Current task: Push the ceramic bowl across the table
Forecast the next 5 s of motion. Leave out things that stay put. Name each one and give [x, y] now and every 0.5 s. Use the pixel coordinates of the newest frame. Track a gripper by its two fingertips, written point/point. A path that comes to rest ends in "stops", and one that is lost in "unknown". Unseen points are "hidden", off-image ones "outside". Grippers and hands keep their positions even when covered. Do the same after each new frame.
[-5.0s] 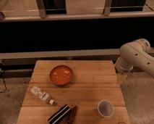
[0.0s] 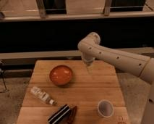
robot's right gripper: [90, 79]/[83, 65] [87, 78]/[79, 65] [85, 77]/[77, 65] [83, 77]/[75, 65] [82, 77]/[73, 66] [80, 77]/[72, 66] [79, 77]/[70, 66] [77, 77]/[69, 67] [75, 77]/[68, 68] [74, 77]/[68, 70] [72, 77]/[69, 73]

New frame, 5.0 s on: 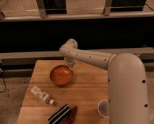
orange ceramic bowl: [61, 75] [62, 75] [63, 75] [63, 75] [64, 75] [64, 75] [65, 75] [66, 74] [66, 74] [67, 74] [68, 74]
robot's right gripper: [72, 77]/[69, 73] [70, 76]/[69, 75] [69, 76]/[68, 76] [68, 77]/[68, 76] [69, 77]/[69, 77] [71, 78]/[71, 77] [71, 78]/[70, 78] [73, 79]/[73, 78] [74, 77]/[74, 77] stops

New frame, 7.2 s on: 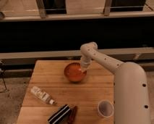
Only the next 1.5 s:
orange ceramic bowl: [75, 72] [78, 72] [80, 72] [82, 72]
robot's right gripper: [82, 77]/[82, 76] [85, 77]/[85, 76] [88, 76]/[87, 76] [90, 77]/[90, 76]

